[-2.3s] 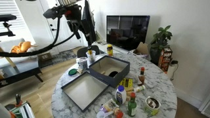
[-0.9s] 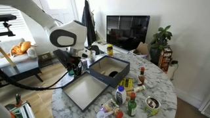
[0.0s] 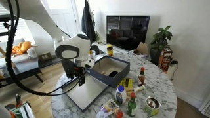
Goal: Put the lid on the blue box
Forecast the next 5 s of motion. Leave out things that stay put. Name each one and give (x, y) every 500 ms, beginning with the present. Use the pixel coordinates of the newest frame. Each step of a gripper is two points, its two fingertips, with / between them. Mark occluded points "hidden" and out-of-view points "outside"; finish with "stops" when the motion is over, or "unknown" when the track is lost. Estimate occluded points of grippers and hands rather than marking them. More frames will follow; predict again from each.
blue box lid: (85, 90) (85, 90) (85, 90) (83, 93) (81, 95) stops
gripper: (81, 85)/(76, 77) (78, 93)/(78, 82) (76, 101)/(79, 90) (76, 103)/(80, 92) (71, 111)/(76, 99) (69, 114)/(74, 102) (77, 102)/(81, 91) (86, 89)/(89, 79) (93, 86)/(96, 76) (94, 87)/(97, 78) (95, 89)/(98, 82)

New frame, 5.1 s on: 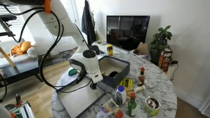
blue box lid: (81, 96) (81, 98) (81, 100) (78, 97) (74, 93) (80, 81) (85, 69) (90, 59) (95, 49) (101, 41) (109, 42)
gripper: (95, 89)/(98, 82) (98, 87)/(98, 86) (98, 87)/(99, 87) (93, 86)/(93, 86) (86, 75)/(86, 74) (88, 66)/(88, 66) (90, 54)/(90, 54) (93, 36)/(92, 36) (93, 32)/(93, 32) (102, 25)/(102, 24) (112, 29)/(112, 28)

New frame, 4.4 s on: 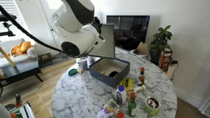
blue box lid: (99, 41) (109, 41) (111, 44) (115, 47) (115, 47) (114, 47) (114, 47) (115, 48) stops
gripper: (101, 25)/(101, 25) (110, 27)/(110, 27) (113, 35)/(113, 34) (115, 35)/(115, 35) (113, 37)/(113, 37) (111, 35)/(111, 35) (114, 36)/(114, 36) (116, 38)/(115, 38) (115, 39)/(115, 38) (116, 38)/(116, 38) (116, 38)/(116, 38)

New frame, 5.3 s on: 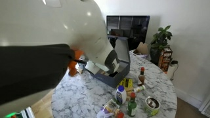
blue box lid: (115, 48) (116, 48) (116, 48) (115, 49) (115, 50) (114, 53) (113, 55) (113, 57) (112, 59) (112, 62) (112, 63)
gripper: (116, 38)/(116, 38) (117, 38)/(117, 38) (117, 38)/(117, 38) (115, 39)/(115, 39) (116, 43)/(116, 43) (115, 49)/(115, 48) (112, 51)/(112, 50) (111, 53)/(111, 52) (110, 56)/(110, 56) (110, 62)/(110, 61) (109, 65)/(109, 65)

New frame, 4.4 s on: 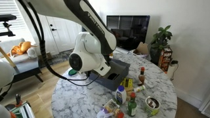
blue box lid: (112, 62) (112, 63) (112, 64) (113, 65) (113, 65) (113, 65) (113, 65) (113, 65) (112, 65) (111, 66) (110, 68)
gripper: (110, 61)/(110, 60) (109, 65)/(109, 64) (107, 73)/(107, 68) (106, 76)/(106, 64) (105, 61)/(102, 52) (107, 56)/(101, 49) (113, 58)/(106, 54) (116, 59)/(109, 56) (120, 63)/(112, 60) (119, 65)/(112, 62) (117, 67)/(111, 63)

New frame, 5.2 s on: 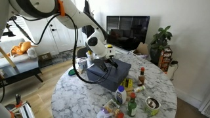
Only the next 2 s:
gripper: (117, 67)/(110, 63) (116, 64)/(110, 59) (109, 64)/(103, 58) (105, 58)/(99, 52) (103, 57)/(98, 50)

